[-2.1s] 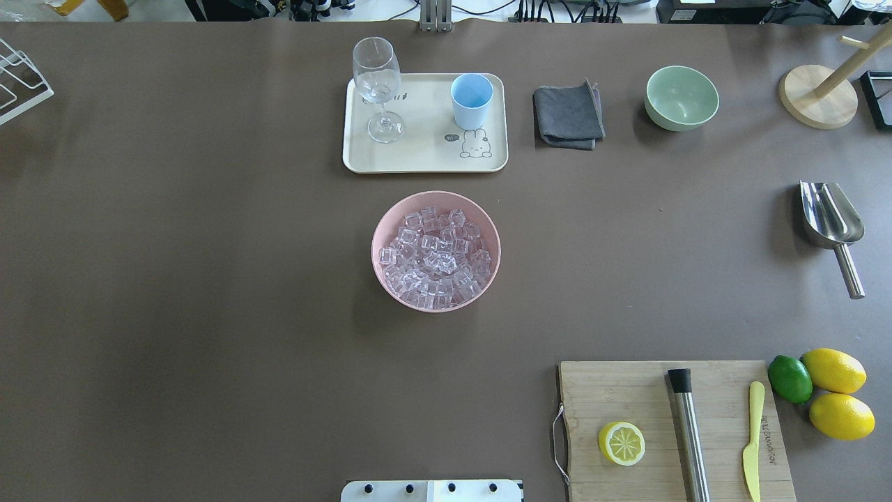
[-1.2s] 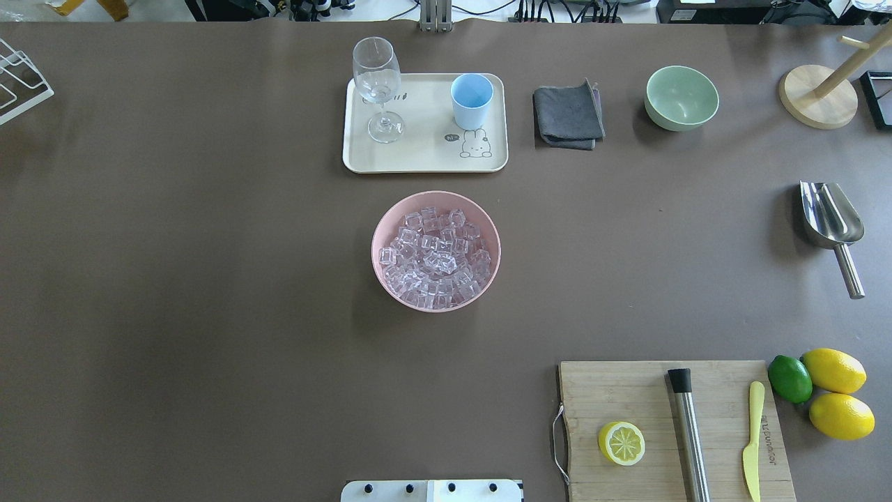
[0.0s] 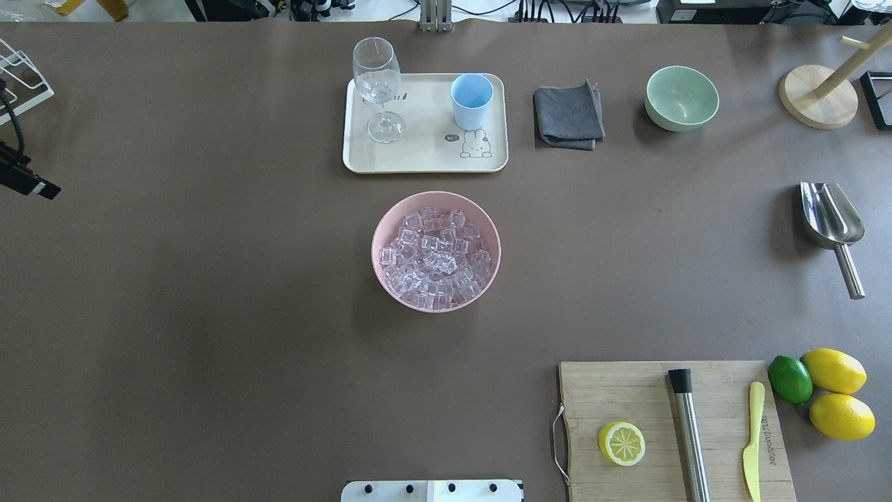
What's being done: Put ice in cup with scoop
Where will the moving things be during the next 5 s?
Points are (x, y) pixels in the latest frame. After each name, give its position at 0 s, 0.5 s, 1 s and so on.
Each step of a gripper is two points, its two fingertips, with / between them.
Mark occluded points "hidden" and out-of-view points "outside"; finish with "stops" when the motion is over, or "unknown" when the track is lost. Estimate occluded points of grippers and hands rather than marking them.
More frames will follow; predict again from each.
metal scoop: (833, 227) (833, 227) (833, 227) (833, 227) (833, 227) (833, 227) (833, 227) (833, 227) (832, 225) (831, 207) (830, 181)
left gripper: (28, 160)/(57, 192) (97, 179)/(119, 217) (167, 198)/(181, 243) (227, 212)/(235, 262) (270, 218)/(273, 271) (303, 223)/(305, 277) (326, 226)/(327, 280) (345, 230)/(347, 284) (356, 238)/(359, 291) (362, 241)/(364, 293) (365, 241)/(367, 294)
right gripper: outside outside outside (838, 265)/(890, 274) (833, 271)/(882, 279) (831, 276)/(873, 284) (833, 280)/(862, 288) (835, 283)/(855, 291) (839, 284)/(856, 290) (851, 268)/(865, 270) (866, 245)/(877, 242)

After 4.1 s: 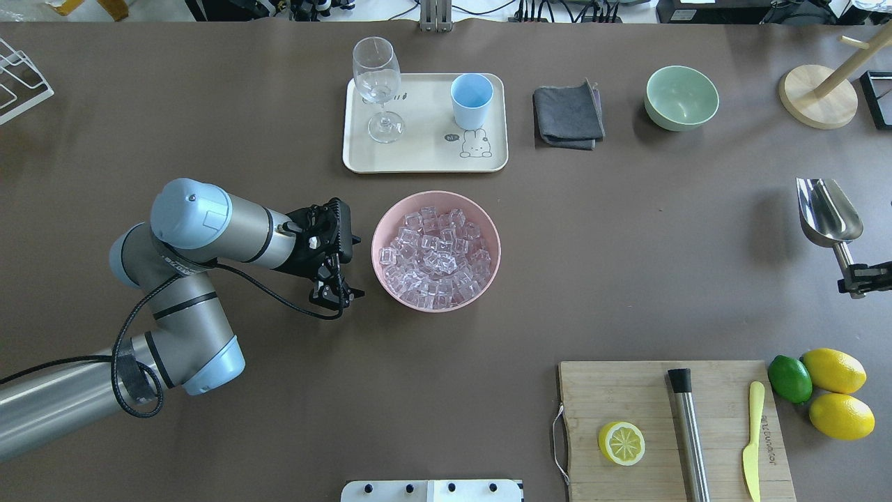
metal scoop: (832, 224) (831, 199) (830, 174) (826, 151) (766, 155) (706, 159) (652, 167) (601, 176) (576, 180) (551, 186) (529, 205)
right gripper: (840, 284)/(856, 290) (855, 262)/(868, 262) (870, 239)/(880, 234) (882, 216)/(890, 206) (848, 195)/(853, 183) (815, 173)/(815, 159) (756, 176)/(756, 162) (697, 180)/(697, 166) (665, 181)/(665, 168) (633, 184)/(633, 172) (604, 200)/(604, 188)

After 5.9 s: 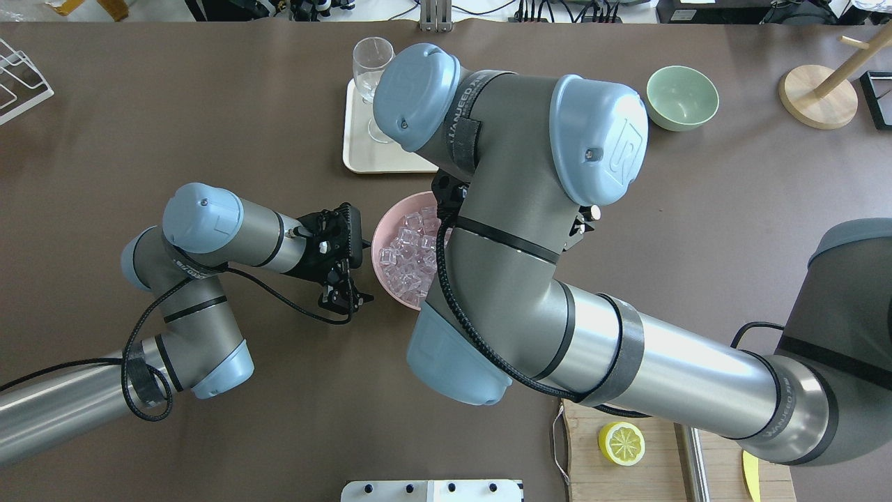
metal scoop: (507, 229) (496, 234) (487, 237) (484, 237) (484, 239) (484, 243) (484, 245) (485, 248) (487, 247) (491, 237) (493, 232)
pink bowl of ice: (436, 251) (436, 251) (436, 251) (436, 251) (436, 250) (436, 248) (440, 246) (444, 248) (446, 251) (451, 247) (455, 246)
clear ice cubes: (439, 255) hidden hidden hidden hidden hidden hidden (443, 253) (447, 253) (452, 247) (455, 243)
right gripper: (566, 233)/(564, 220) (541, 239)/(538, 227) (524, 240)/(522, 227) (519, 238)/(516, 226) (521, 239)/(518, 226) (530, 240)/(527, 228) (538, 243)/(536, 230) (546, 245)/(544, 232) (553, 244)/(552, 232) (564, 235)/(562, 222) (570, 232)/(569, 219)

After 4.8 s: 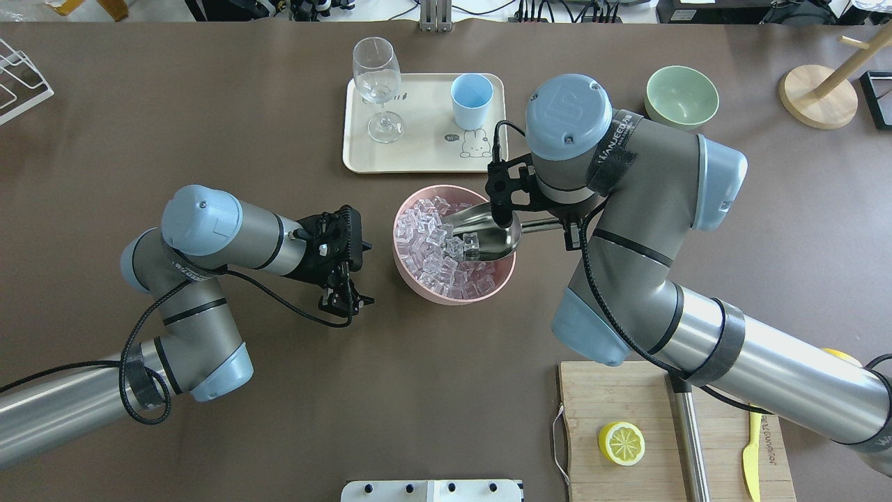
metal scoop: (493, 231) (493, 234) (490, 229) (488, 224) (495, 213) (533, 162) (566, 101) (555, 68) (536, 68) (525, 82) (516, 87)
pink bowl of ice: (454, 245) (455, 246) (450, 247) (438, 250) stops
clear ice cubes: (456, 243) (455, 243) (452, 236) (454, 229) (462, 217) (502, 161) (539, 93) (530, 61) (508, 63) (498, 84) (488, 89)
left gripper: (371, 247)/(372, 300) (371, 247)/(372, 300) (371, 247)/(372, 300) (371, 247)/(372, 301) (370, 247)/(371, 301) (368, 244)/(369, 299) (354, 237)/(352, 294) (321, 230)/(315, 293) (255, 210)/(252, 272) (84, 163)/(100, 212) outside
right gripper: (570, 230)/(569, 218) (571, 235)/(570, 223) (574, 234)/(573, 222) (574, 230)/(574, 217) (582, 223)/(582, 210) (614, 186)/(617, 175) (632, 143)/(638, 132) (601, 99)/(608, 88) (584, 92)/(590, 81) (575, 96)/(579, 85) (565, 91)/(569, 80)

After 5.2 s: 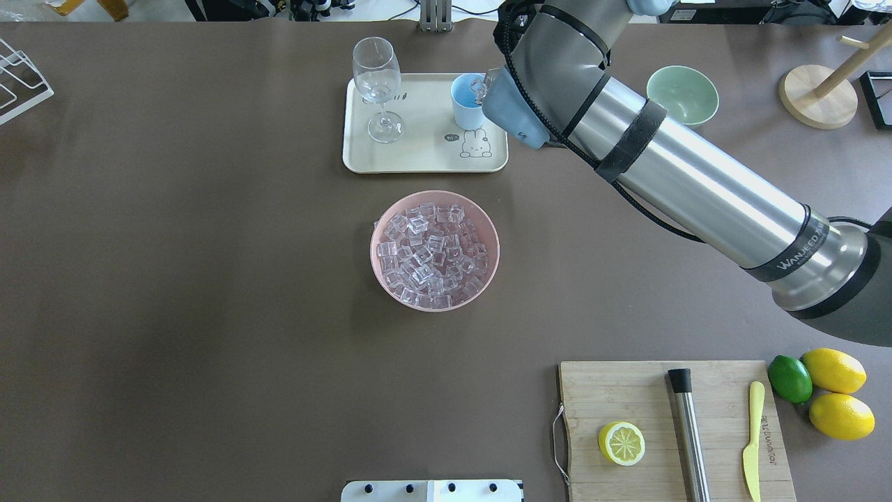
metal scoop: (513, 88) (504, 88) (508, 86) (543, 81) (630, 90) (762, 126) (853, 161) (867, 183) (869, 197) (866, 206) (864, 211)
right gripper: (560, 89)/(564, 78) (550, 83)/(554, 72) (555, 83)/(559, 71) (600, 96)/(605, 84) (688, 123)/(695, 112) (802, 182)/(812, 166) (877, 233)/(887, 218) (887, 252)/(891, 244) (888, 263)/(891, 256) (888, 270)/(891, 263) outside

